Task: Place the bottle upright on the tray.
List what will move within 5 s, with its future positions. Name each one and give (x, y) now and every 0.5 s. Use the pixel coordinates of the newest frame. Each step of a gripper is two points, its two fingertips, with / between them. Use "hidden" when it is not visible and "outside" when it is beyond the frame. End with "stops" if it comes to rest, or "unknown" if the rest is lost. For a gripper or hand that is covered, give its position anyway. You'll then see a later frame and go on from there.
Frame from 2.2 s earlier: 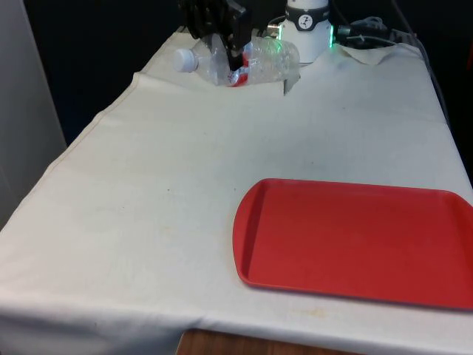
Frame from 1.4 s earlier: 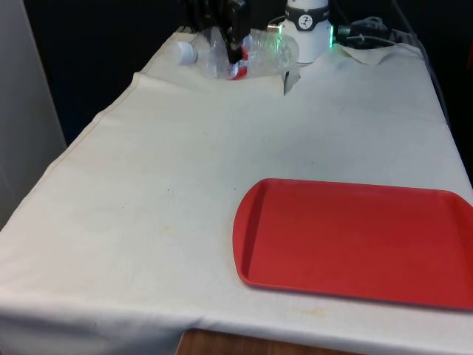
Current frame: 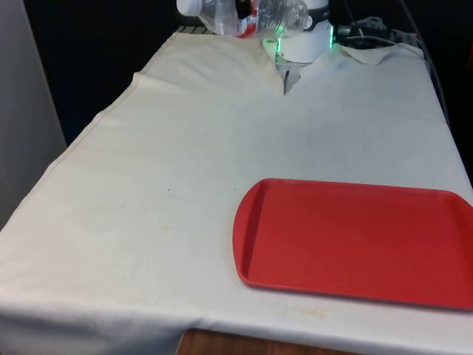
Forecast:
clear plastic bottle: (248, 13) (255, 19) (265, 24) (277, 29) (291, 35) (307, 50) (322, 64) (326, 71) (320, 74) (319, 81) (317, 99)
black two-finger gripper: (227, 11)/(244, 18) (234, 16)/(253, 23) (244, 20)/(263, 27) (256, 24)/(277, 31) (271, 27)/(292, 35) (286, 42)/(309, 49) (301, 58)/(327, 63) (306, 66)/(332, 71) (300, 70)/(327, 75) (300, 78)/(327, 82) (298, 96)/(325, 100)

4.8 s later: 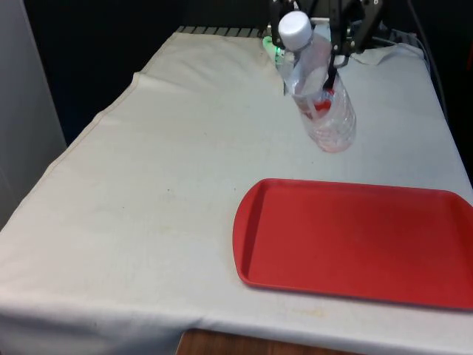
clear plastic bottle: (319, 88) (316, 115) (313, 128) (304, 129) (294, 130) (278, 135) (280, 141) (285, 146) (290, 153) (295, 158) (297, 158)
black two-finger gripper: (299, 86)/(327, 90) (295, 110)/(322, 114) (292, 124)/(319, 127) (285, 126)/(312, 129) (277, 129)/(304, 131) (259, 132)/(287, 133) (261, 138)/(289, 139) (266, 143)/(293, 145) (273, 150)/(301, 151) (280, 156)/(308, 156) (283, 155)/(310, 157)

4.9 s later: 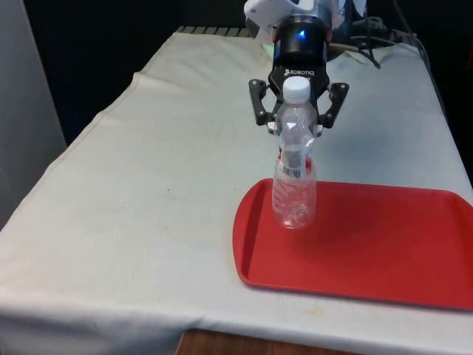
clear plastic bottle: (296, 158) (302, 159) (316, 164) (331, 170) (340, 173) (349, 178) (378, 181) (400, 185) (406, 187) (403, 189) (395, 192)
black two-finger gripper: (282, 155)/(309, 157) (287, 153)/(315, 156) (303, 158)/(330, 161) (318, 163)/(346, 165) (327, 166)/(356, 168) (336, 172)/(364, 173) (367, 175)/(395, 175) (390, 179)/(418, 178) (396, 181)/(424, 180) (392, 183)/(419, 182) (384, 186)/(411, 184)

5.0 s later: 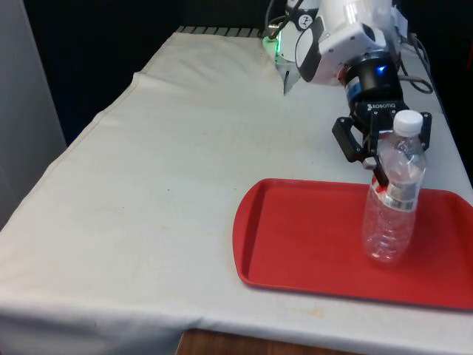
clear plastic bottle: (395, 192) (393, 193) (392, 194) (392, 195) (394, 200) (393, 202) (392, 203) (392, 205) (393, 207) stops
black two-finger gripper: (384, 186)/(411, 184) (382, 187)/(409, 186) (382, 188)/(409, 186) (382, 188)/(409, 186) (382, 194)/(410, 192) (381, 195)/(409, 194) (381, 197)/(409, 195) (381, 199)/(409, 197) (381, 200)/(409, 199) stops

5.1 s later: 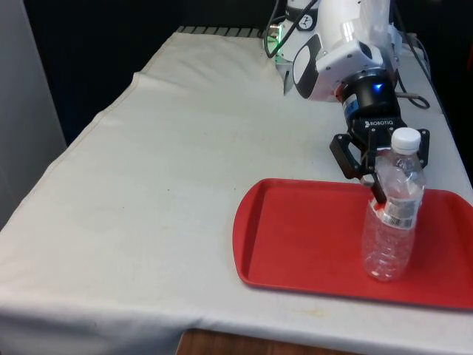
black two-finger gripper: (381, 203)/(411, 200) (358, 197)/(427, 192) (358, 197)/(427, 192) (360, 177)/(429, 173) (358, 155)/(428, 151) (348, 128)/(424, 124) (340, 106)/(420, 103) (327, 95)/(410, 91) (317, 99)/(400, 95) (303, 94)/(386, 90) (294, 92)/(376, 89)

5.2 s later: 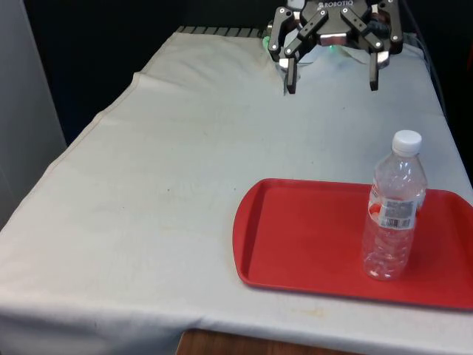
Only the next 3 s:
black two-finger gripper: (291, 93)/(374, 90) (289, 98)/(369, 94) (288, 102)/(366, 99) (286, 104)/(361, 101) (277, 99)/(349, 99) (268, 93)/(337, 96) (262, 90)/(330, 94)

